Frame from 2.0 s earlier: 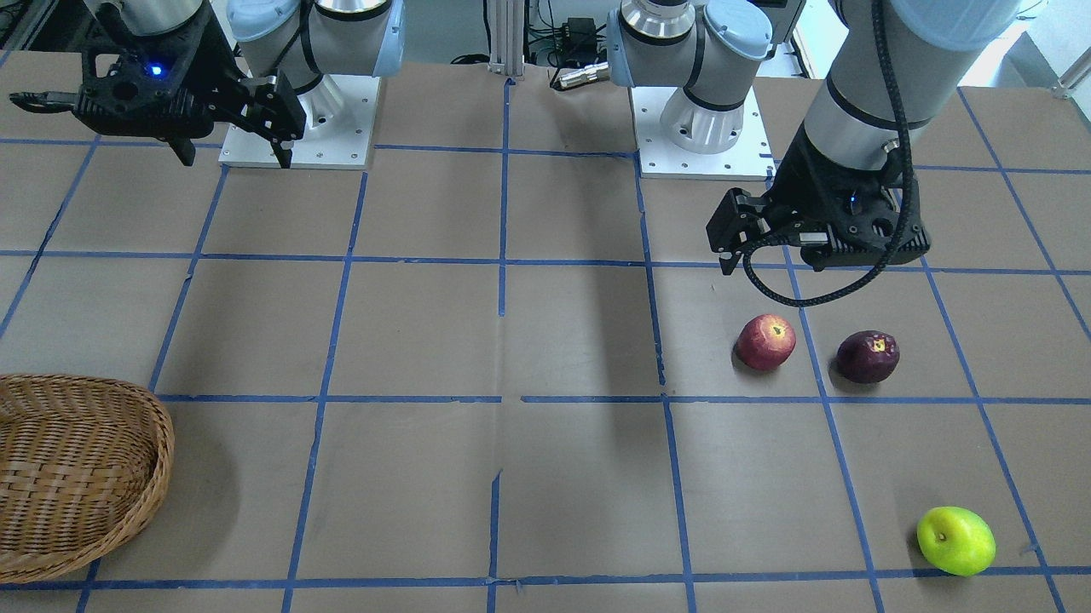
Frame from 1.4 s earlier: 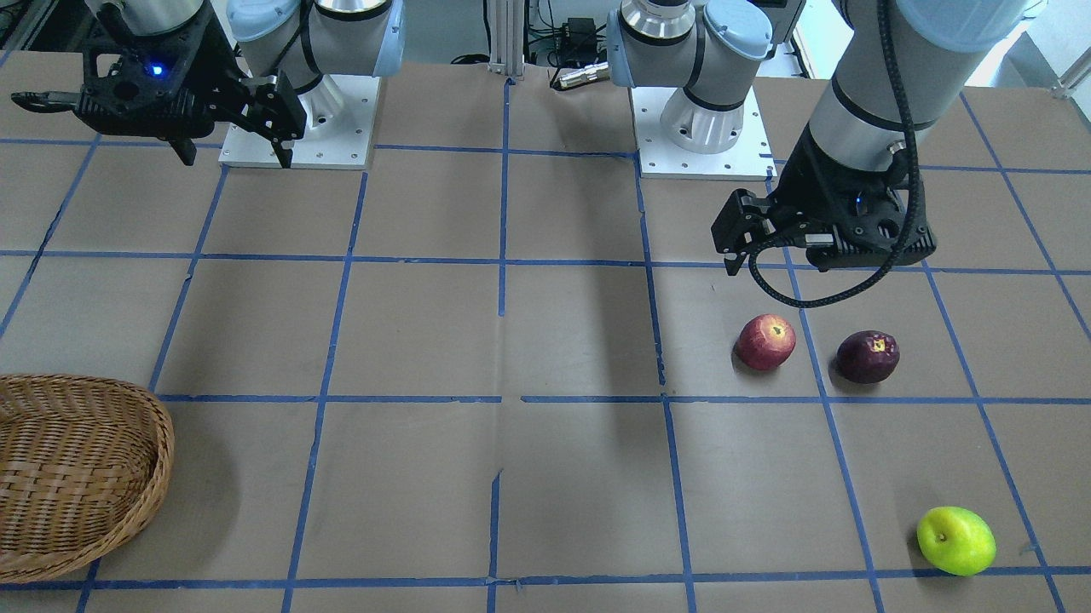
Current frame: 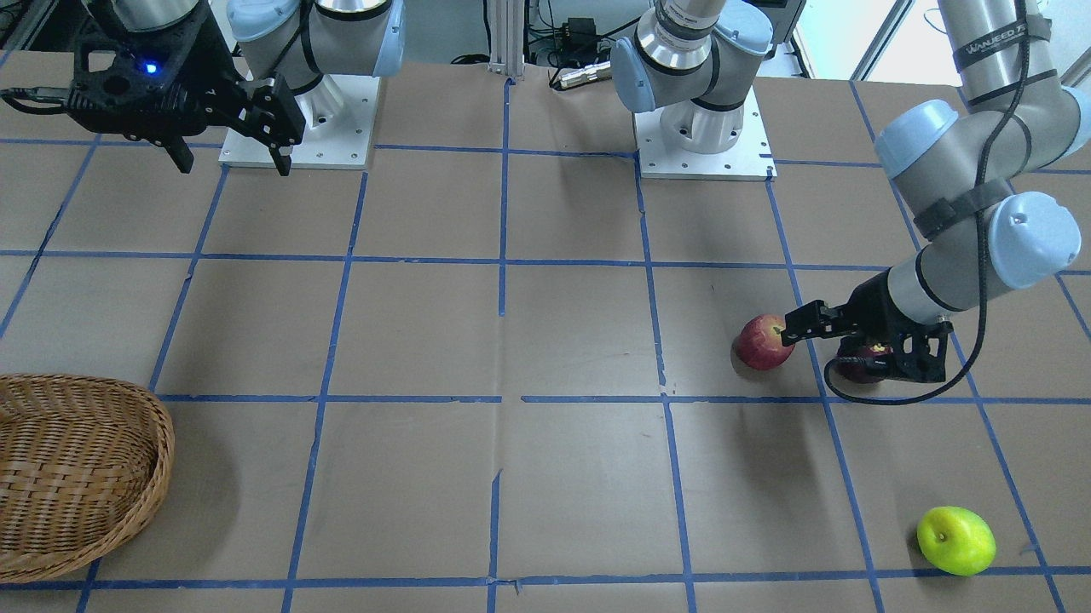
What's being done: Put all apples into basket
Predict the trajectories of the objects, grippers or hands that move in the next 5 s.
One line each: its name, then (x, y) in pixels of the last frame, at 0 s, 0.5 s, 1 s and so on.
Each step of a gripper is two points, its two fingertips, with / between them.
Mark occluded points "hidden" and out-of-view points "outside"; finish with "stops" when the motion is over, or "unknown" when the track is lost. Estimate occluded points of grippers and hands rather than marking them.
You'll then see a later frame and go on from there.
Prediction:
red apple: (765, 342) (765, 342) (765, 342) (766, 344) (767, 346) (699, 370) (616, 389) (554, 393) (496, 397) stops
robot's left gripper: (841, 345)/(786, 338) (807, 344)/(756, 338) (793, 341)/(744, 335) (791, 349)/(742, 344) (782, 355)/(742, 350) (728, 384)/(680, 380) (589, 407)/(538, 405) (523, 401)/(472, 398) (530, 398)/(469, 397) (638, 407)/(573, 407) (824, 396)/(759, 397)
robot's right gripper: (283, 171)/(194, 169) (282, 172)/(192, 169) (279, 173)/(189, 170) (278, 172)/(188, 169) (276, 172)/(186, 169) (277, 172)/(187, 169) (278, 174)/(187, 171) (280, 176)/(191, 173) (263, 179)/(172, 172) (268, 235)/(181, 227) (341, 303)/(265, 286)

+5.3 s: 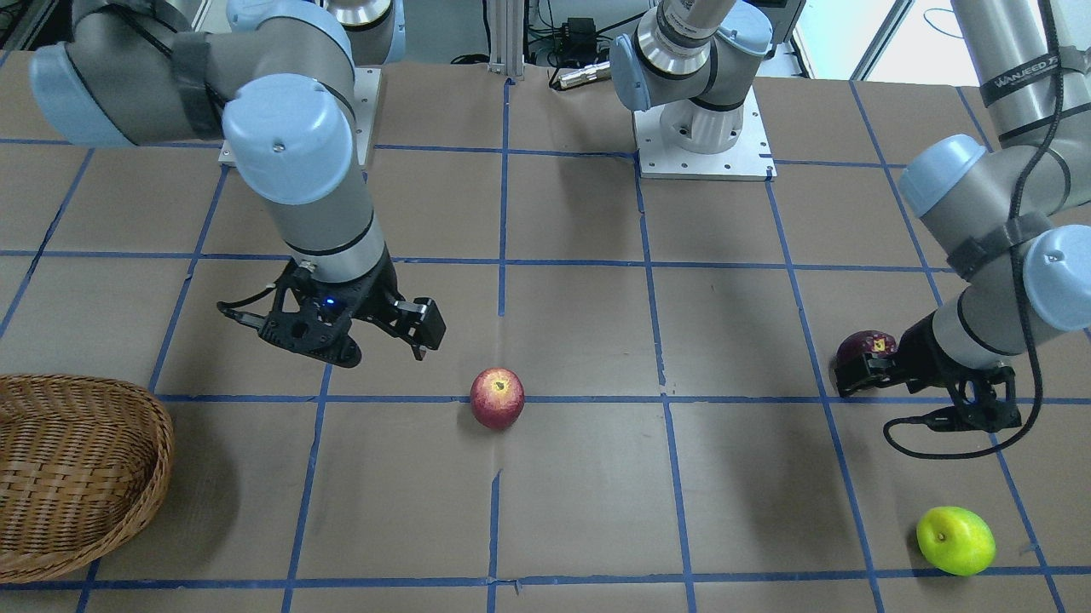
red apple: (496, 397) (496, 397) (496, 397) (497, 399) (490, 400) (446, 402) (275, 397) (175, 413) (116, 439) (56, 464) (37, 477)
dark purple apple: (866, 356) (866, 356) (866, 356) (866, 356) (866, 358) (866, 368) (750, 395) (660, 405) (591, 406) (523, 408) (503, 409)
robot's left gripper: (904, 386)/(842, 390) (920, 373)/(863, 376) (900, 361)/(845, 364) (895, 355)/(842, 359) (892, 356)/(841, 359) (894, 366)/(845, 366) (788, 397)/(734, 393) (620, 414)/(566, 415) (538, 404)/(485, 407) (538, 398)/(476, 402) (579, 408)/(508, 413)
robot's right gripper: (420, 350)/(351, 330) (505, 374)/(443, 353) (527, 389)/(468, 370) (530, 400)/(473, 381) (525, 405)/(479, 389) (484, 406)/(435, 385) (315, 400)/(263, 374) (128, 397)/(71, 378) (53, 431)/outside (59, 468)/(8, 456) (63, 476)/(15, 464)

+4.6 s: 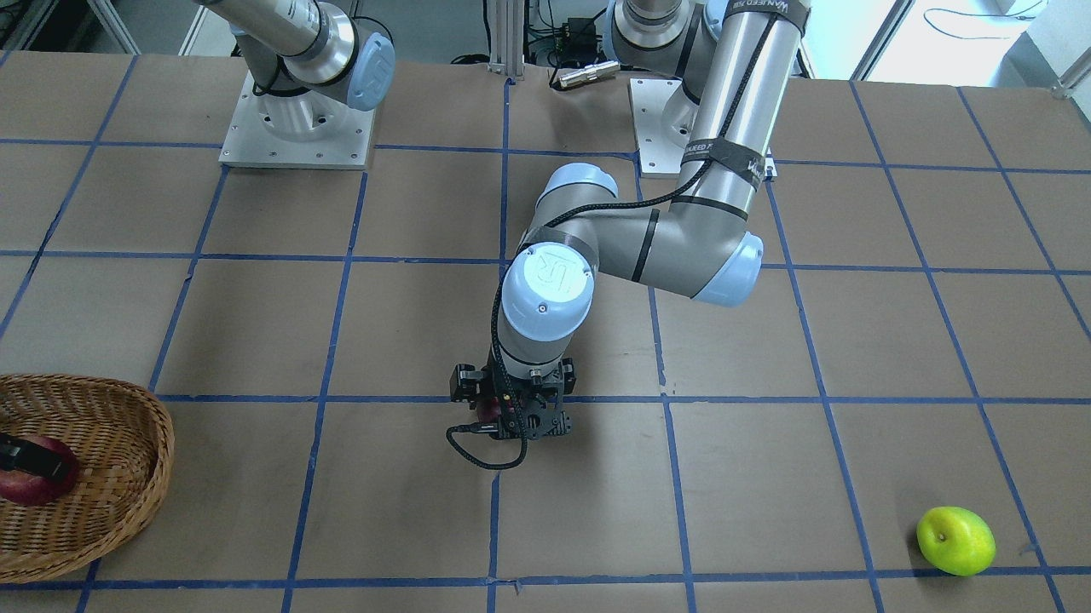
dark purple apple: (503, 409) (503, 409) (503, 409) (503, 409) (503, 409) (503, 409) (503, 409) (503, 409) (481, 415) (413, 414) (248, 384)
green apple: (956, 540) (956, 540) (956, 540) (956, 540) (956, 540) (956, 540) (956, 540) (956, 540) (958, 542) (923, 538) (783, 512)
robot's left gripper: (540, 399)/(476, 403) (619, 408)/(547, 413) (787, 434)/(717, 441) (936, 457)/(871, 456) (1007, 486)/(944, 476) (1006, 519)/(952, 505) (987, 529)/(937, 515) (989, 536)/(938, 522) (995, 544)/(952, 533) (978, 540)/(932, 527) (861, 509)/(807, 500)
robot's right gripper: (62, 473)/(13, 461) (61, 476)/(11, 463) (65, 466)/(2, 451) (244, 444)/(176, 423) (447, 414)/(385, 387) (521, 400)/(462, 374) (531, 405)/(474, 380) (533, 411)/(476, 389) (525, 411)/(479, 393) (447, 421)/(396, 397) (216, 367)/(160, 339)

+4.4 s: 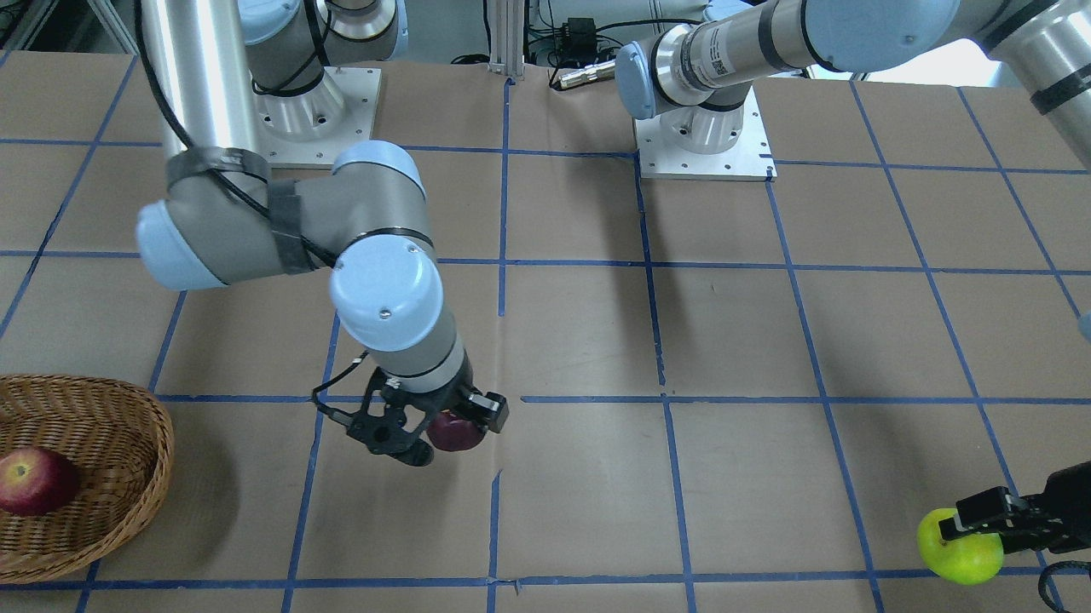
dark purple apple: (455, 422) (291, 392) (127, 361) (6, 349) (5, 387) (3, 425) (2, 453) stops
green apple: (960, 545) (819, 519) (679, 493) (570, 468) (548, 448) (526, 428) (510, 414) stops
robot's left gripper: (992, 545)/(946, 532) (898, 519)/(847, 508) (727, 481)/(670, 480) (594, 452)/(537, 454) (550, 437)/(497, 437) (533, 416)/(481, 416) (568, 415)/(499, 415) (670, 377)/(593, 375) (736, 324)/(652, 321) (776, 286)/(693, 284) (790, 267)/(707, 266)
robot's right gripper: (487, 420)/(438, 399) (277, 385)/(222, 357) (85, 342)/(32, 314) (4, 362)/outside outside outside outside outside (19, 383)/outside (228, 391)/(152, 368) (407, 419)/(338, 393)

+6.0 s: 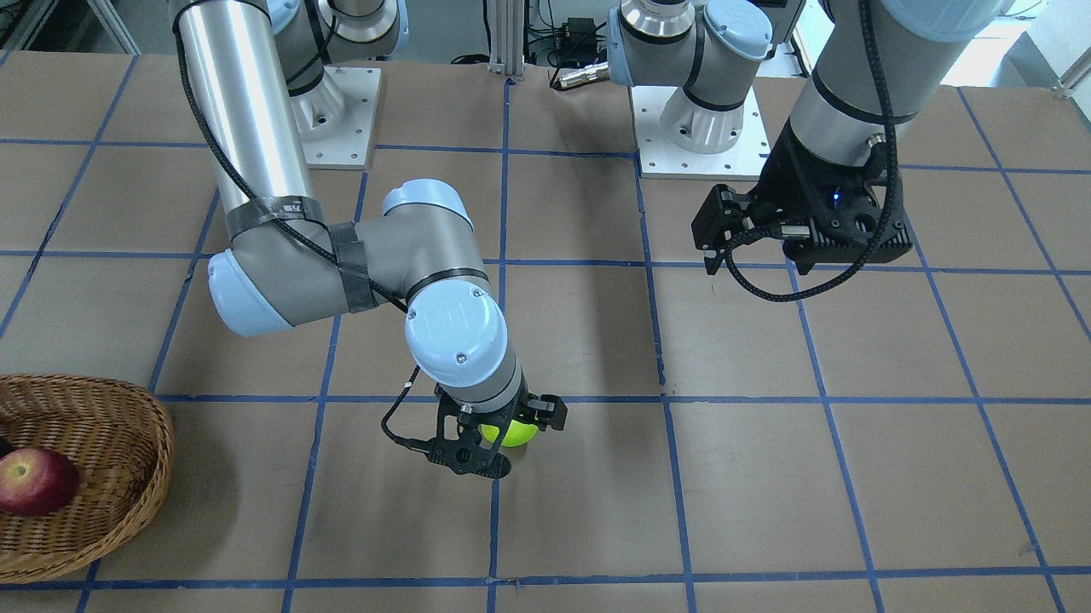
green apple: (510, 414) (510, 414) (513, 416) (518, 421) (354, 421) (200, 422) (165, 436) (130, 450) (98, 463) stops
robot's right gripper: (540, 419)/(477, 404) (547, 416)/(485, 403) (545, 426)/(488, 412) (541, 433)/(491, 421) (441, 441)/(387, 421) (225, 443)/(165, 426) (117, 444)/(54, 438) (102, 457)/(39, 455) (114, 466)/(50, 464) (91, 442)/(12, 438) (90, 324)/(4, 308)

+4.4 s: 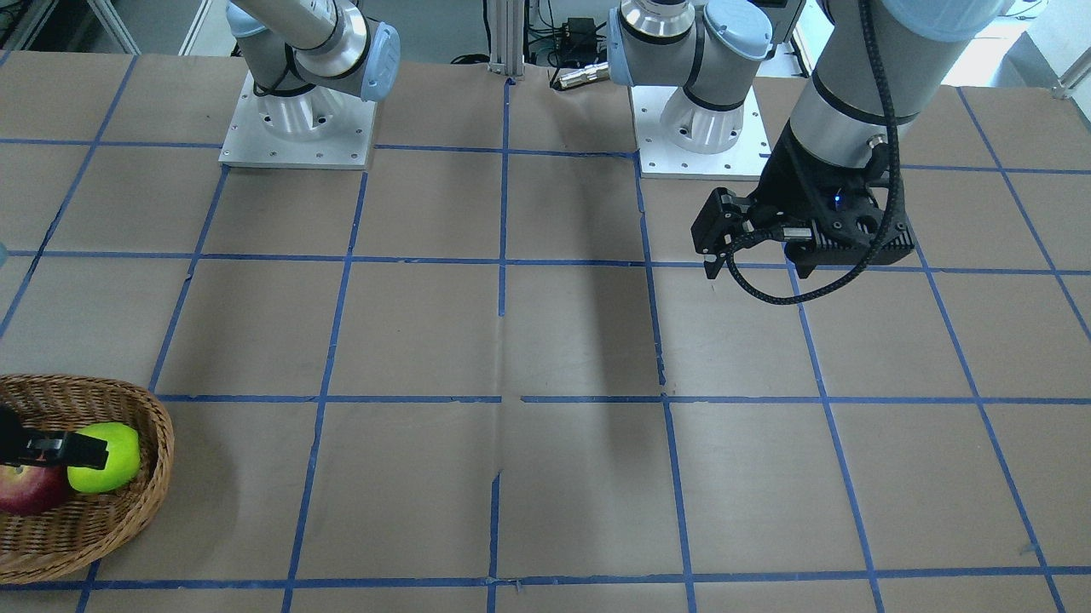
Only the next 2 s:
robot's right gripper: (102, 458)/(25, 455) (77, 355)/outside (170, 242)/(85, 222) (281, 187)/(204, 169) (299, 180)/(222, 168)

